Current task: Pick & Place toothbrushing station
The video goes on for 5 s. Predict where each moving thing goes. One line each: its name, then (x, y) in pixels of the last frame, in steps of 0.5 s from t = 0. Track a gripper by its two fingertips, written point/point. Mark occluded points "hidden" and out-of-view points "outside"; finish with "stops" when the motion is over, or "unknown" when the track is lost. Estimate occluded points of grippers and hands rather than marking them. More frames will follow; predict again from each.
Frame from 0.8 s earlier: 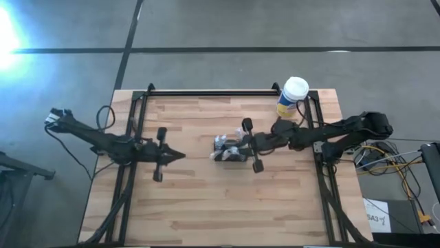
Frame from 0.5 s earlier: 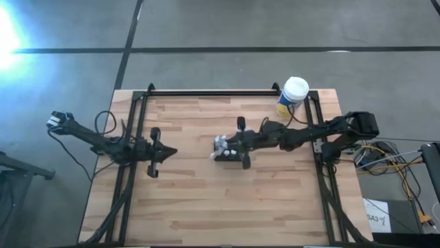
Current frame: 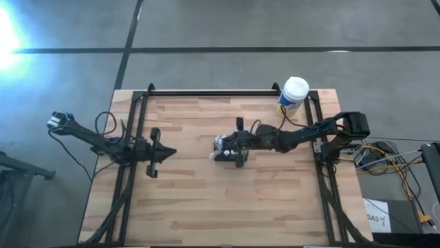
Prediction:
robot's right gripper: (218, 141)/(218, 141) (220, 147)/(220, 147) (219, 147)/(219, 146) (217, 145)/(217, 145) (217, 146)/(217, 146) (217, 148)/(217, 148) (217, 151)/(217, 144) (222, 148)/(222, 139) (226, 148)/(226, 142) (235, 139)/(236, 132) (261, 146)/(261, 146)

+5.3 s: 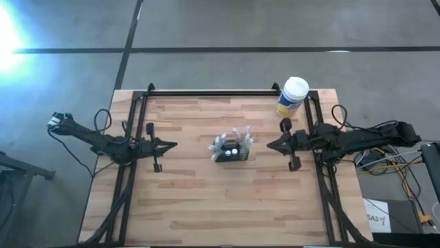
robot's left gripper: (177, 143)/(177, 143) (167, 136)/(167, 136) (170, 140)/(170, 140) (171, 144)/(171, 144) (170, 143)/(170, 143) (171, 144)/(171, 144) (171, 143)/(171, 143) (172, 143)/(172, 143) (173, 145)/(173, 145) stops
robot's right gripper: (267, 145)/(267, 145) (272, 145)/(272, 145) (272, 145)/(272, 145) (270, 142)/(270, 142) (274, 136)/(274, 135) (279, 135)/(279, 135) (279, 134)/(279, 134) (279, 135)/(279, 135) (279, 140)/(279, 140) stops

